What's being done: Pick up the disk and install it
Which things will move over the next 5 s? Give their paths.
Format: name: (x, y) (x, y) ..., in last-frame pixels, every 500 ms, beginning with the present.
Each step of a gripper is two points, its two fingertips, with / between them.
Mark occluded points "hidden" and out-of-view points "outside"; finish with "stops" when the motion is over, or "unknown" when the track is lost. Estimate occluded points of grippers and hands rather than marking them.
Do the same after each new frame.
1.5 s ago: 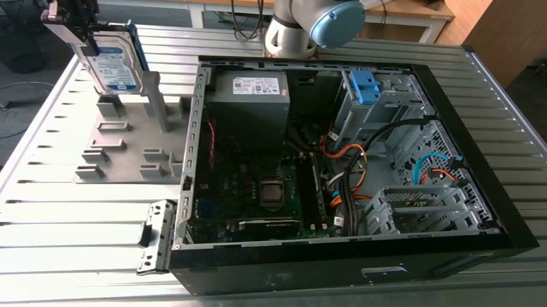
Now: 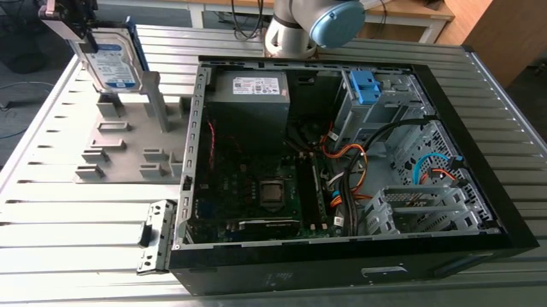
gripper: (98, 43)/(94, 53) (97, 42)/(93, 52) (97, 41)/(93, 51) (96, 40)/(92, 49) (96, 39)/(91, 48) (95, 38)/(91, 47) (95, 37)/(90, 46) (94, 35)/(90, 45) stops

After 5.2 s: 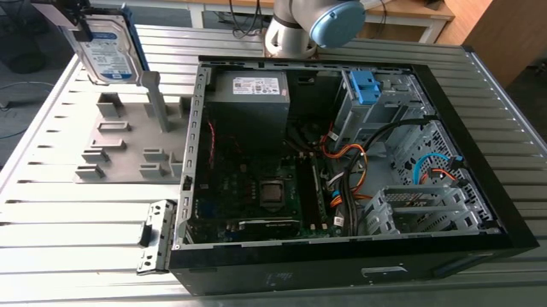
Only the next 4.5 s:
hard disk in blue caddy: (108, 48) (108, 47) (107, 46) (107, 45) (106, 44) (106, 43) (106, 41) stops
gripper: (93, 31)/(88, 41) (92, 30)/(87, 40) (91, 29)/(86, 39) (91, 27)/(86, 37) (90, 26)/(85, 36) (89, 25)/(84, 34) (89, 23)/(84, 33) (88, 22)/(83, 32) stops

